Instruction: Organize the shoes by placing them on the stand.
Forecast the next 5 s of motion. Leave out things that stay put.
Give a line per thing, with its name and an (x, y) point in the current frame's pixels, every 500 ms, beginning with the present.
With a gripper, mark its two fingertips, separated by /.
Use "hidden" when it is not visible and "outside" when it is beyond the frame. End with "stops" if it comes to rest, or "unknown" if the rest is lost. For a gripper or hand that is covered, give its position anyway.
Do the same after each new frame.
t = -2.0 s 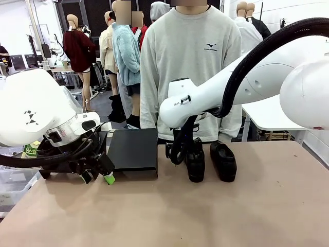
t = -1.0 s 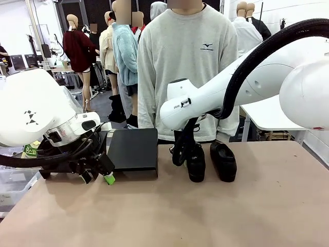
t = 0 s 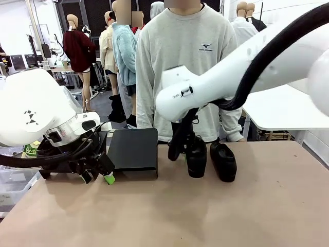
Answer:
black shoe with white stuffing: (196, 156) (192, 175) (182, 192) (180, 196) (178, 200) stops
robot's left gripper: (111, 183)/(90, 181) (111, 183)/(90, 181) (111, 183)/(90, 181) (111, 183)/(90, 181) (111, 183)/(90, 181) (111, 183)/(90, 181) (111, 183)/(90, 181) (111, 183)/(90, 181) (131, 187)/(110, 184) (164, 188)/(140, 186) (169, 196)/(144, 195)
robot's right gripper: (188, 161)/(187, 161) (182, 179)/(180, 179) (173, 198)/(172, 198) (170, 205)/(167, 206) (177, 199)/(160, 202) (180, 187)/(154, 192) (180, 187)/(154, 192) (188, 168)/(161, 172) (233, 163)/(207, 167) (237, 167)/(211, 170) (236, 166)/(210, 169)

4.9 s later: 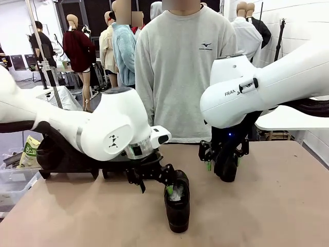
black shoe with white stuffing: (177, 201) (177, 201) (177, 201) (177, 200) (175, 195) (168, 185) (139, 158) (110, 131) (111, 137) (112, 141) (112, 144)
robot's left gripper: (170, 193)/(145, 191) (175, 200)/(150, 200) (176, 208)/(155, 207) (171, 207)/(162, 207) (166, 207)/(165, 207) (155, 184)/(153, 184) (108, 131)/(107, 131) (101, 140)/(100, 140) (104, 144)/(103, 144) (104, 148)/(103, 149) (104, 152)/(103, 152)

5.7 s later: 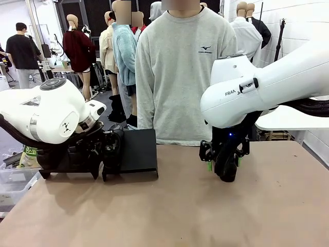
robot's left gripper: (112, 149)/(99, 152) (112, 148)/(91, 153) (115, 145)/(94, 150) (115, 146)/(94, 151) (128, 144)/(106, 145) (152, 183)/(128, 181) (136, 197)/(110, 199) stops
robot's right gripper: (236, 166)/(210, 169) (236, 166)/(210, 169) (236, 166)/(210, 169) (236, 166)/(210, 169) (236, 166)/(210, 169) (236, 166)/(210, 169) (238, 160)/(212, 162) (228, 149)/(206, 151) (224, 160)/(203, 162) (221, 167)/(202, 168) (218, 167)/(210, 168)

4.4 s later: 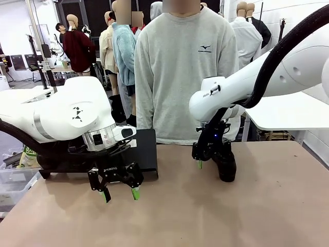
black leather shoe: (224, 162) (223, 162) (222, 159) (220, 156) (207, 161) (193, 182) (189, 193) (187, 198) stops
robot's right gripper: (221, 166)/(201, 168) (219, 167)/(209, 168) (216, 168)/(215, 168) (216, 161)/(215, 161) (199, 167)/(198, 167) (184, 189)/(183, 189) (182, 202)/(179, 202) (187, 197)/(172, 198) (193, 190)/(166, 190) (193, 189)/(167, 189) (199, 181)/(172, 181)

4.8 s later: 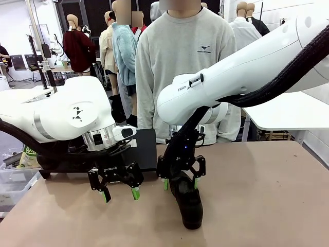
black leather shoe: (187, 199) (187, 199) (187, 199) (187, 199) (187, 199) (187, 199) (187, 199) (187, 199) (188, 199) (190, 199) (191, 182)
robot's left gripper: (136, 199)/(110, 201) (136, 199)/(110, 201) (150, 195)/(123, 196) (171, 181)/(146, 185) (184, 188)/(158, 190) (187, 188)/(161, 190) (185, 199)/(159, 203) (185, 200)/(168, 204) (181, 203)/(176, 205) (181, 204)/(180, 204) (186, 193)/(185, 193)
robot's right gripper: (193, 188)/(167, 188) (218, 171)/(191, 170) (255, 171)/(233, 175) (259, 171)/(237, 176) stops

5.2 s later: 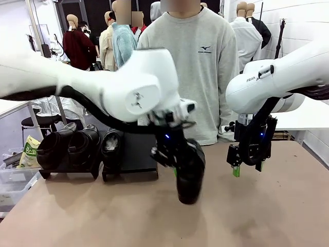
black leather shoe: (191, 171) (147, 148) (144, 145) (143, 142) (142, 139) (141, 139) (139, 142) (138, 144) stops
robot's left gripper: (180, 176)/(179, 177) (136, 151)/(135, 151) (132, 149)/(131, 149) (133, 148)/(132, 148) (133, 144)/(132, 145) (134, 144)/(133, 144) (133, 147)/(132, 147) (132, 149)/(131, 149) (138, 148)/(128, 151) (142, 143)/(124, 147) (146, 139)/(126, 143)

